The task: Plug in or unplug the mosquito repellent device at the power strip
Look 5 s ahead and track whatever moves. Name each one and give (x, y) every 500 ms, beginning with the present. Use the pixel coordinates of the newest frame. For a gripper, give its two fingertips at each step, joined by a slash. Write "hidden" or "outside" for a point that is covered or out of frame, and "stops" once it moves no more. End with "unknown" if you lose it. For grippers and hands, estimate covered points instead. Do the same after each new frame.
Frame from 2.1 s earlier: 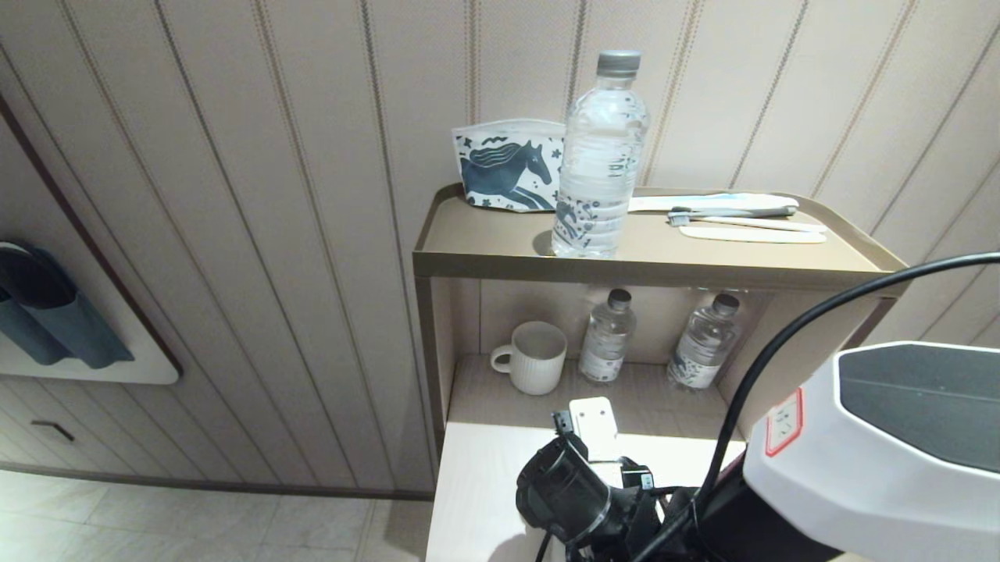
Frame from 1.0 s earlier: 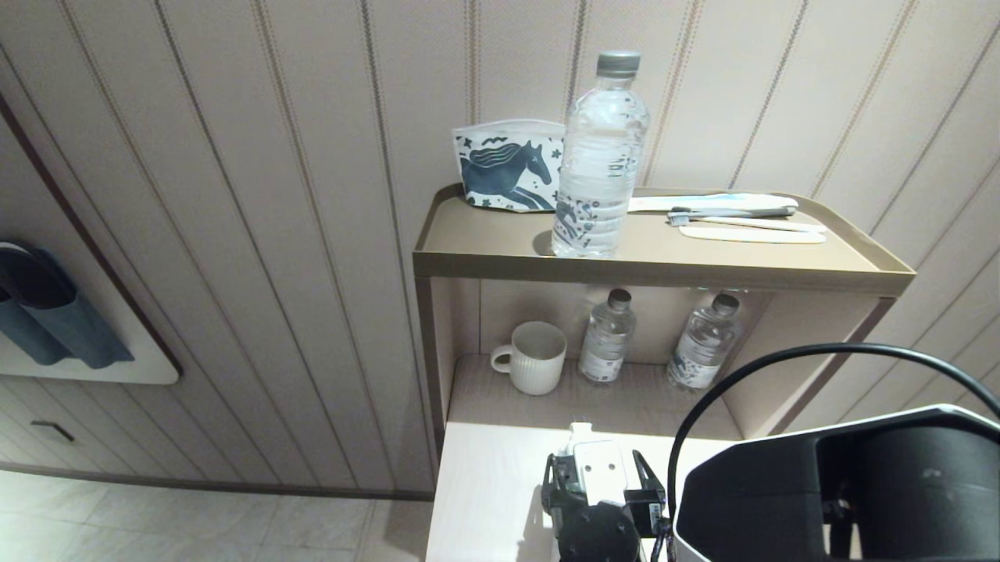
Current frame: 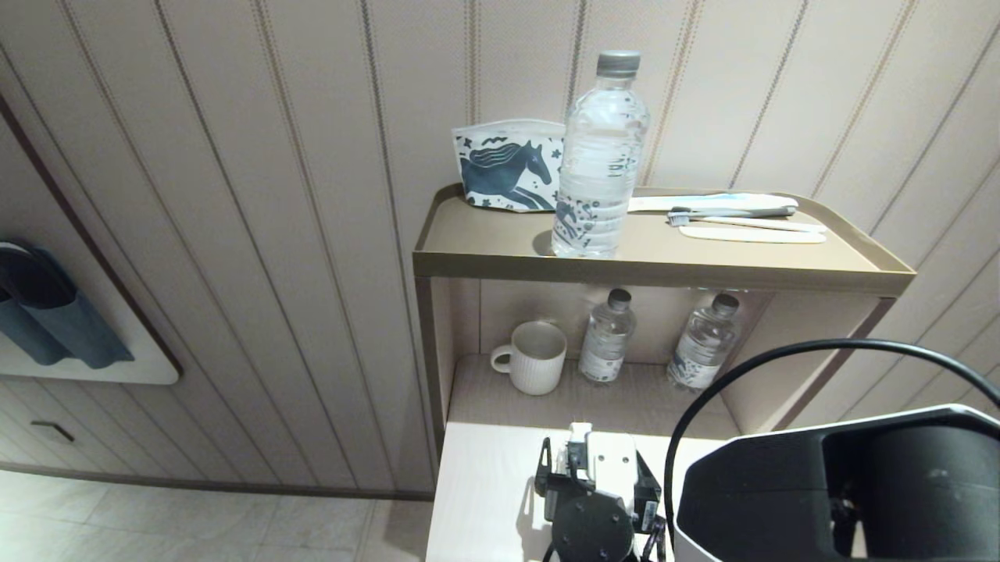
green mosquito repellent device: hidden hidden hidden hidden hidden hidden hidden hidden hidden (626, 491) (625, 514)
robot's right gripper: (546, 444)/(630, 450) (544, 448)/(627, 454) (540, 450)/(622, 455) (545, 442)/(625, 448) (551, 440)/(611, 444) (560, 441)/(604, 444) (569, 438)/(614, 436) (579, 410)/(630, 404) (581, 405)/(634, 393) (586, 479)/(644, 473) (589, 497)/(644, 494)

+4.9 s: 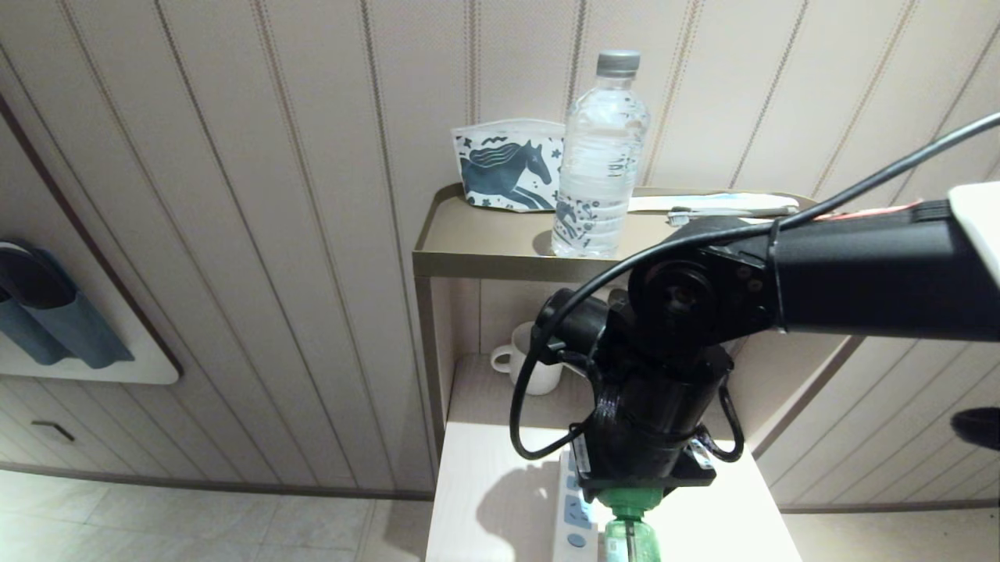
green mosquito repellent device: (631, 523) (609, 510) (594, 513) (593, 514) (590, 511) (590, 507) (589, 504) stops
robot's right gripper: (592, 506)/(649, 503) (577, 495)/(627, 492) (568, 503)/(616, 499) (571, 503)/(617, 500) (565, 500)/(610, 497) (564, 489)/(609, 487) (568, 490)/(613, 488) (562, 492)/(606, 495) (566, 489)/(608, 495) (567, 486)/(609, 492) (567, 484)/(616, 490)

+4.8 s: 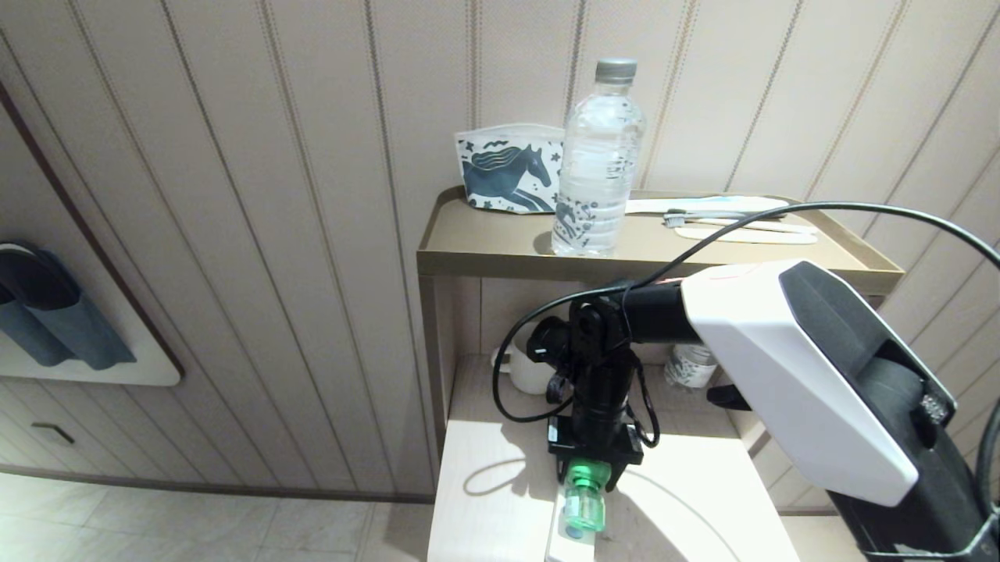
robot's right gripper: (569, 486)/(610, 492) (559, 479)/(622, 487) (551, 466)/(627, 474) (561, 472)/(647, 478) (583, 535)/(680, 533) outside/(710, 559) (846, 540)/(850, 541) outside outside outside outside

